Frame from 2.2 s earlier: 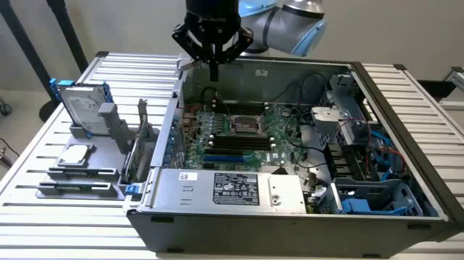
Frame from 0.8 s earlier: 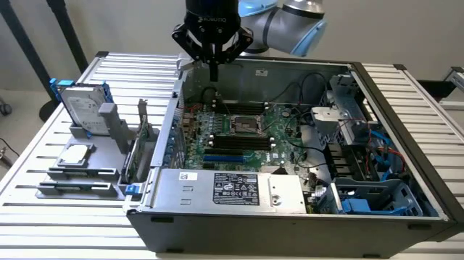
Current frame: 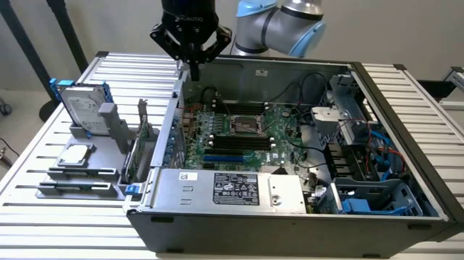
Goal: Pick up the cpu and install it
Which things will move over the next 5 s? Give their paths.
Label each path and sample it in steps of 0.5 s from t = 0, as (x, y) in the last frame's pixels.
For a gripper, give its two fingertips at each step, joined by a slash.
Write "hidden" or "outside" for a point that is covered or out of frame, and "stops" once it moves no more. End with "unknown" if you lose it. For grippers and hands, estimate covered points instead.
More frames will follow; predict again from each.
gripper: (195, 79)/(195, 79) (183, 79)/(183, 79) (171, 80)/(170, 80) (159, 81)/(158, 81) (146, 83)/(146, 83) (134, 85)/(134, 85) (123, 87)/(122, 87) (111, 88)/(111, 88) (99, 90)/(99, 90) (88, 92)/(87, 92) (76, 94)/(76, 94)

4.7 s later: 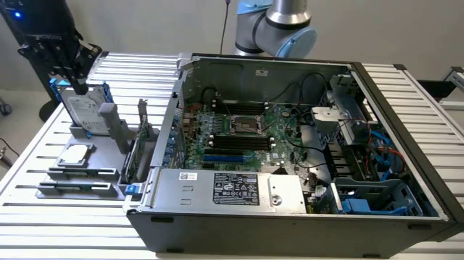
gripper: (83, 93)/(83, 93) (72, 94)/(71, 94) (60, 96)/(60, 96) (53, 97)/(53, 97) (53, 97)/(53, 97) (53, 97)/(53, 97) (56, 97)/(51, 96) (61, 97)/(44, 96) (67, 100)/(41, 99) (68, 104)/(43, 103) (69, 109)/(44, 107)

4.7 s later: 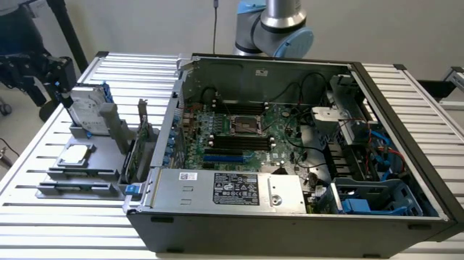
gripper: (69, 106)/(44, 104) (69, 110)/(44, 109) (68, 115)/(43, 114) (70, 118)/(44, 118) (71, 122)/(46, 121) (73, 125)/(48, 124) (75, 127)/(50, 127) (76, 130)/(52, 130) (78, 133)/(54, 133) (79, 136)/(55, 136) (81, 139)/(57, 138)

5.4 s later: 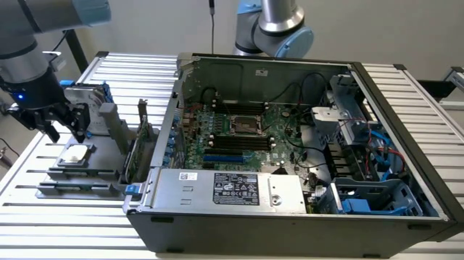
gripper: (82, 141)/(59, 140) (84, 143)/(60, 143) (85, 146)/(62, 146) (86, 150)/(63, 149) (86, 151)/(63, 151) (86, 152)/(63, 152) (87, 153)/(64, 153) stops

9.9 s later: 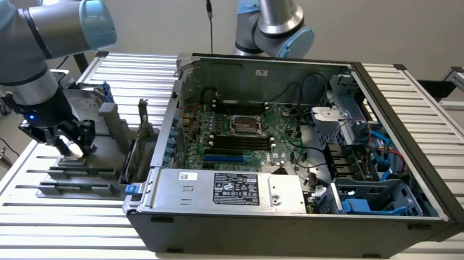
silver square CPU: (75, 152) (74, 150) (72, 147) (69, 142) (65, 137) (62, 132) (60, 125) (59, 116) (58, 109) (59, 101) (67, 94)
gripper: (87, 153)/(67, 152) (87, 152)/(67, 151) (86, 150)/(66, 150) (85, 148)/(65, 147) (81, 142)/(61, 142) (77, 136)/(56, 135) (75, 128)/(52, 128) (74, 121)/(51, 120) (73, 113)/(49, 112) (74, 104)/(49, 103) (79, 96)/(54, 96)

